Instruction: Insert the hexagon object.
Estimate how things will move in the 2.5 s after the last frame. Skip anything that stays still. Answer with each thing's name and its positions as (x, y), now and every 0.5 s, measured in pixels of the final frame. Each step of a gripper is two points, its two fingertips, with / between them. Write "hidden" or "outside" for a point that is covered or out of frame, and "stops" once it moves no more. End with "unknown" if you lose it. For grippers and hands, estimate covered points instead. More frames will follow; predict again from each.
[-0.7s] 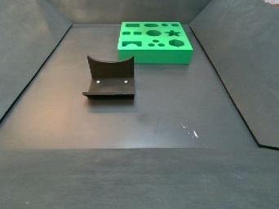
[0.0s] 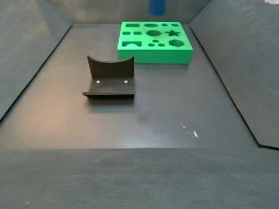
blue hexagonal peg: (157, 6) (169, 14) (178, 20) (181, 22) (183, 22) (185, 22)
robot gripper: outside outside outside (173, 4)/(195, 7) (175, 6)/(196, 10) (177, 8)/(197, 12)

